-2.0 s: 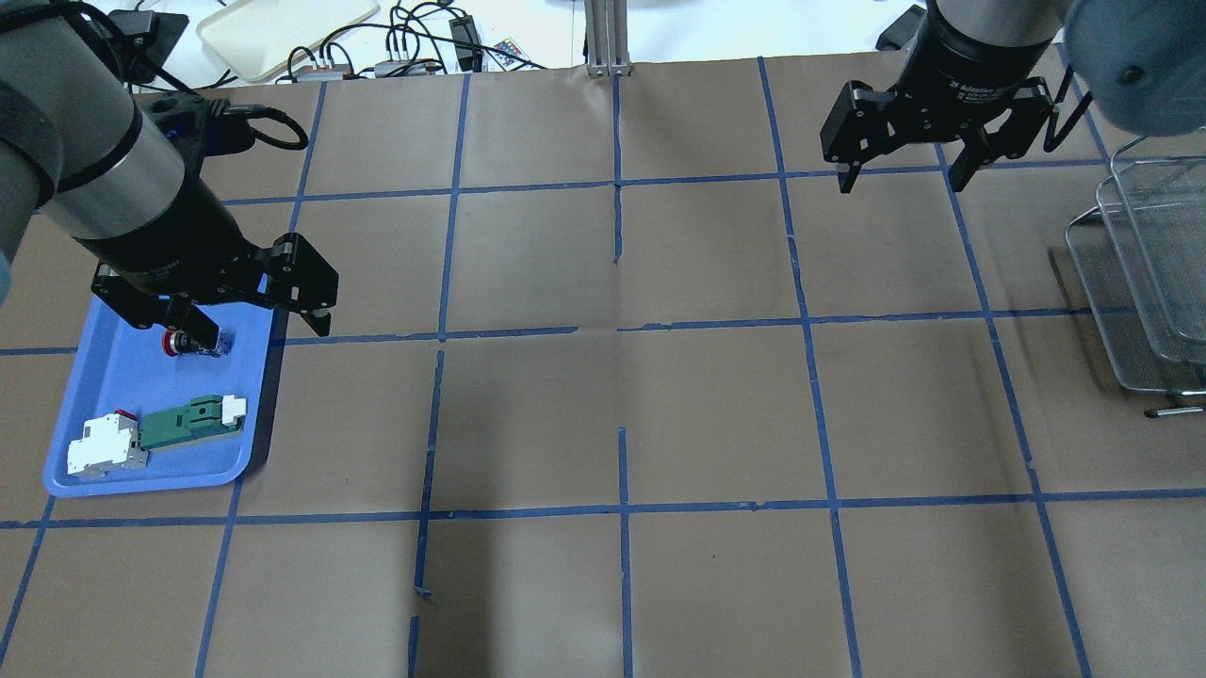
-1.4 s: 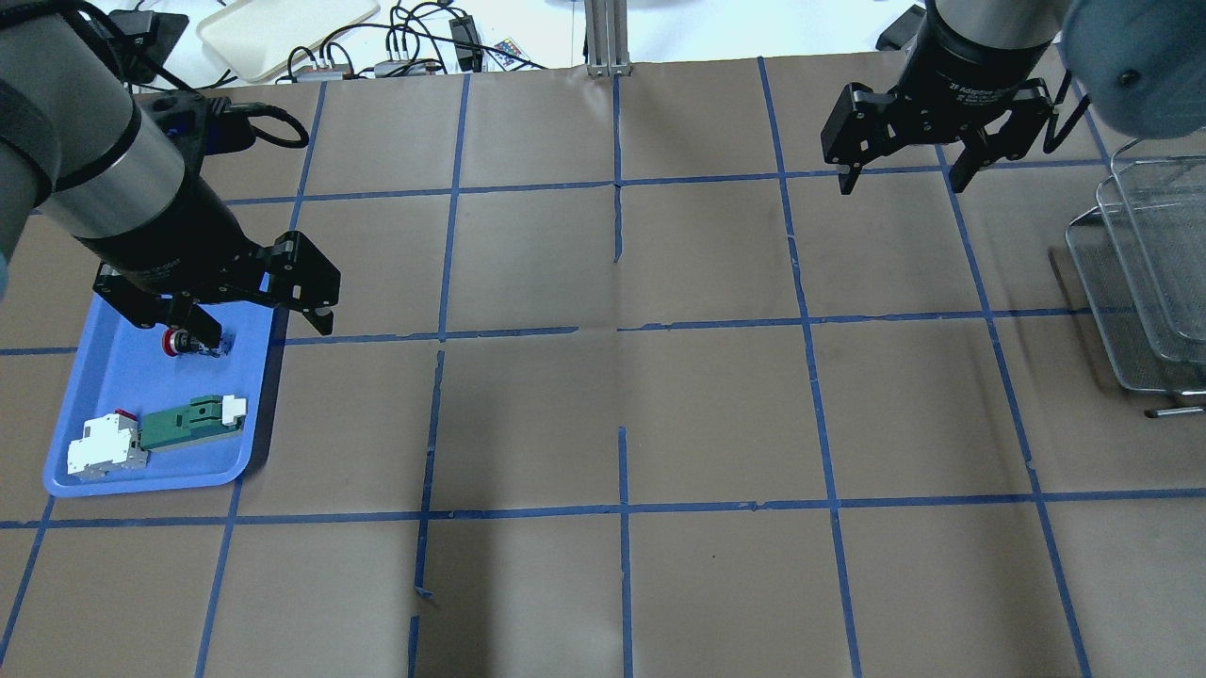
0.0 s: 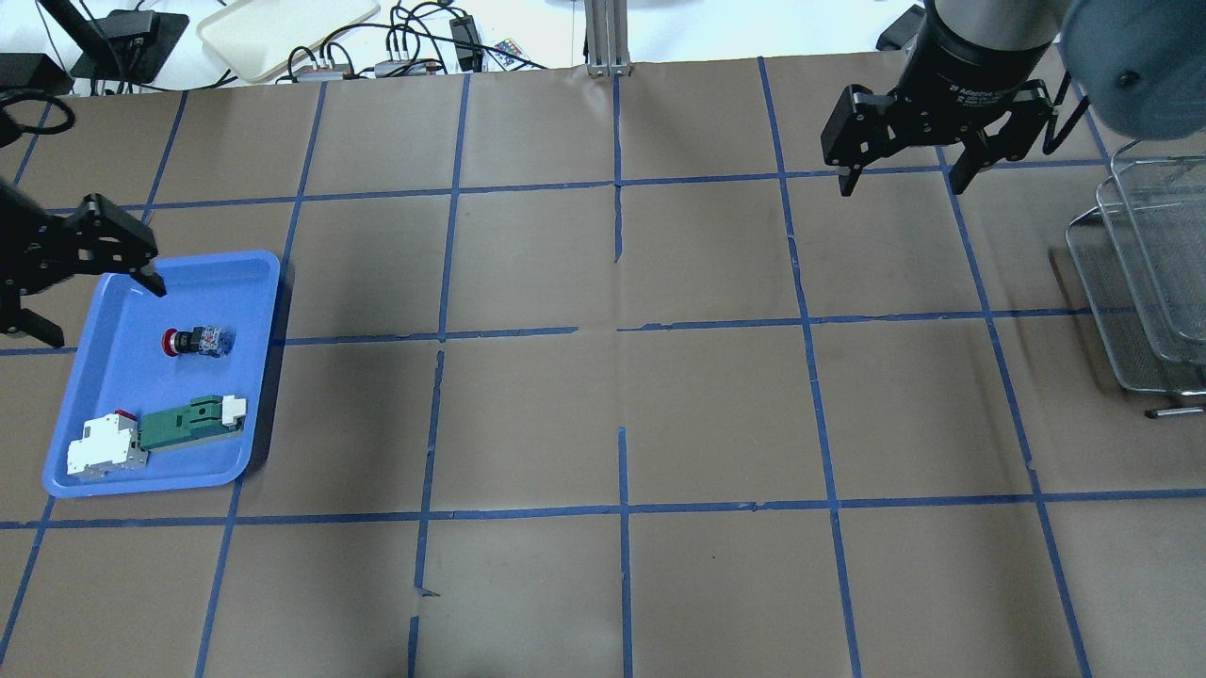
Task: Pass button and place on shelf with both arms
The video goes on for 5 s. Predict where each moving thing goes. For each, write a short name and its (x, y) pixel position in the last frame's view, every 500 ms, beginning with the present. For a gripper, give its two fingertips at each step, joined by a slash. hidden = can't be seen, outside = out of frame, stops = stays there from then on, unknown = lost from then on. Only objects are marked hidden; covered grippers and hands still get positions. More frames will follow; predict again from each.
robot's left gripper: (75, 337)/(169, 292) (1, 340)/(65, 272) (21, 333)/(60, 263) (100, 340)/(119, 275) (136, 355)/(146, 293) (152, 370)/(162, 310) (160, 374)/(172, 314) (169, 371)/(181, 311) (176, 375)/(188, 317) (180, 368)/(189, 325) (175, 365)/(183, 338)

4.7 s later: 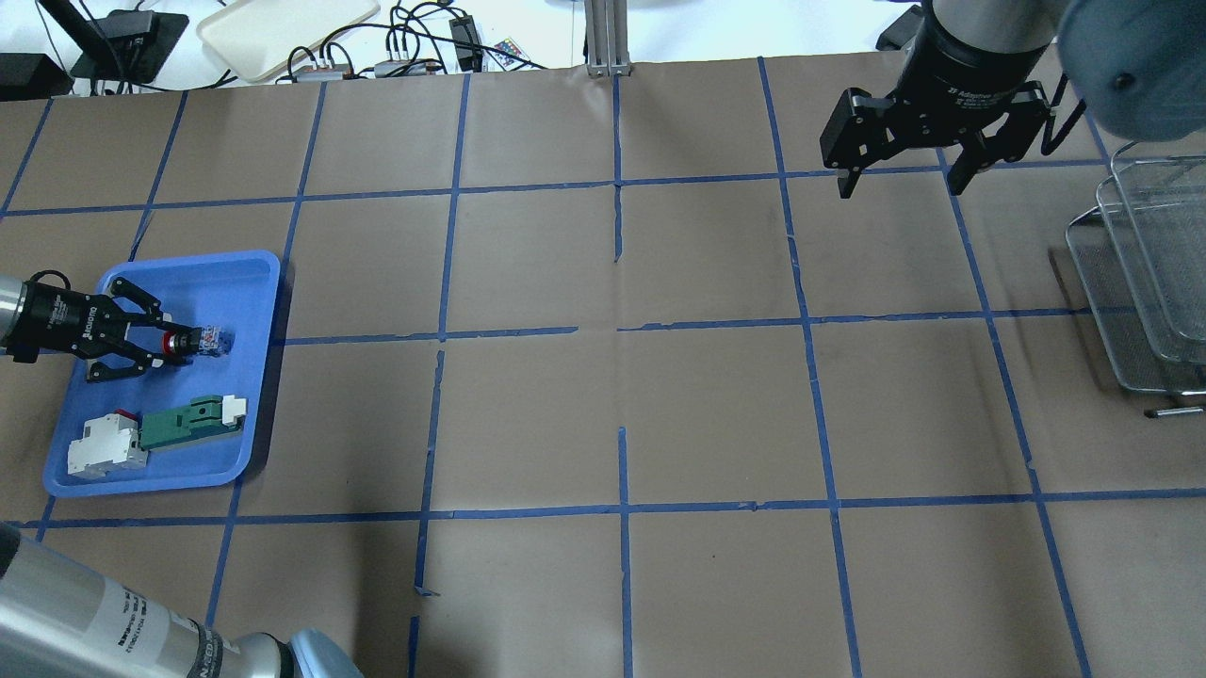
red push button: (196, 341) (197, 333) (233, 250) (376, 206) (506, 178) (598, 168) (681, 175) (702, 183) stops
robot's left gripper: (184, 361)/(189, 335) (167, 348)/(176, 321) (217, 270)/(230, 242) (359, 224)/(371, 194) (514, 206)/(523, 175) (603, 198)/(608, 166) (665, 204)/(667, 172) (686, 219)/(686, 186) (691, 214)/(690, 180) stops
robot's right gripper: (847, 190)/(947, 188) (844, 189)/(944, 189) (847, 189)/(943, 176) (839, 191)/(922, 158) (842, 216)/(894, 157) (870, 250)/(881, 178) (838, 243)/(849, 167) (768, 235)/(777, 156) (769, 231)/(766, 151) (752, 215)/(748, 137) (738, 223)/(734, 148)

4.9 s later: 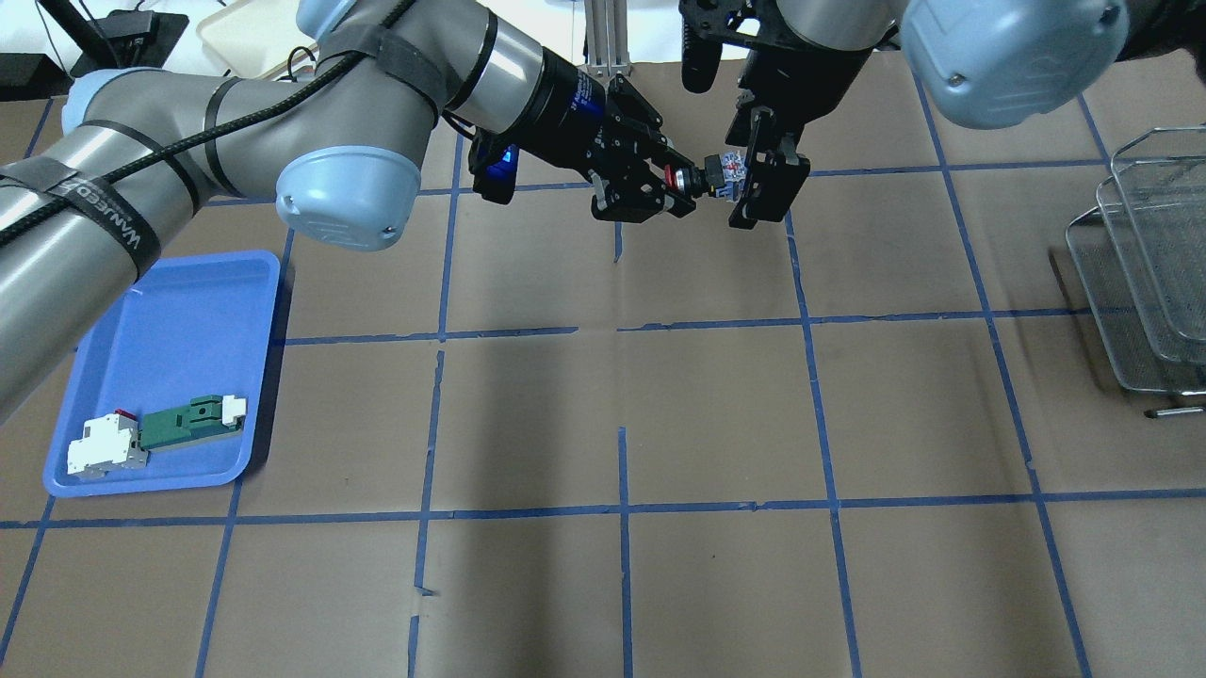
red push button: (709, 179) (709, 177) (709, 177) (704, 178) (702, 178) (711, 173) (822, 143) (1008, 136) (1149, 172) (1199, 213) (1200, 227)
robot's left gripper: (693, 211)/(692, 177) (692, 210)/(691, 176) (692, 210)/(691, 176) (691, 208)/(691, 173) (684, 218)/(682, 158) (652, 216)/(650, 139) (466, 215)/(488, 140) (277, 252)/(350, 197) (155, 257)/(263, 223) (178, 276)/(285, 265) (212, 289)/(313, 281)
robot's right gripper: (739, 223)/(735, 147) (737, 225)/(732, 150) (732, 217)/(729, 168) (730, 207)/(728, 173) (729, 204)/(727, 169) (742, 195)/(739, 160) (845, 166)/(842, 131) (1047, 157)/(1042, 124) (1203, 183)/(1191, 151) outside outside

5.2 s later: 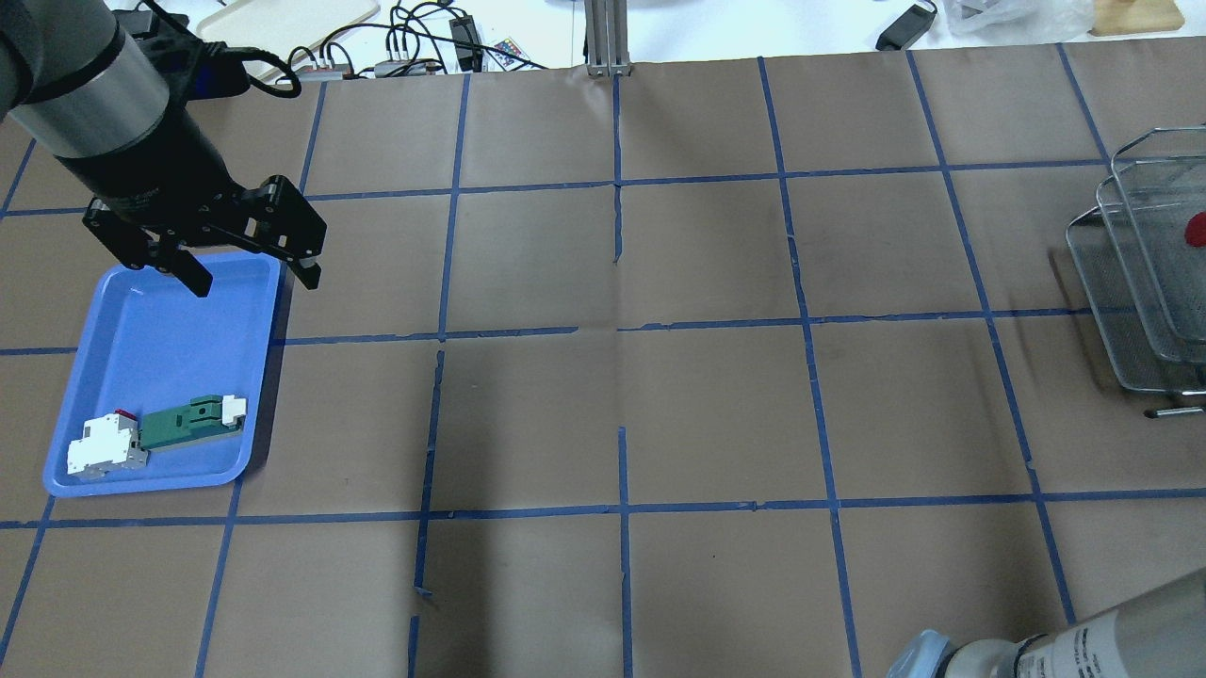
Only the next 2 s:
robot's right gripper: outside outside (1013, 197)/(1027, 122) (854, 211)/(918, 155) (865, 191)/(959, 159)

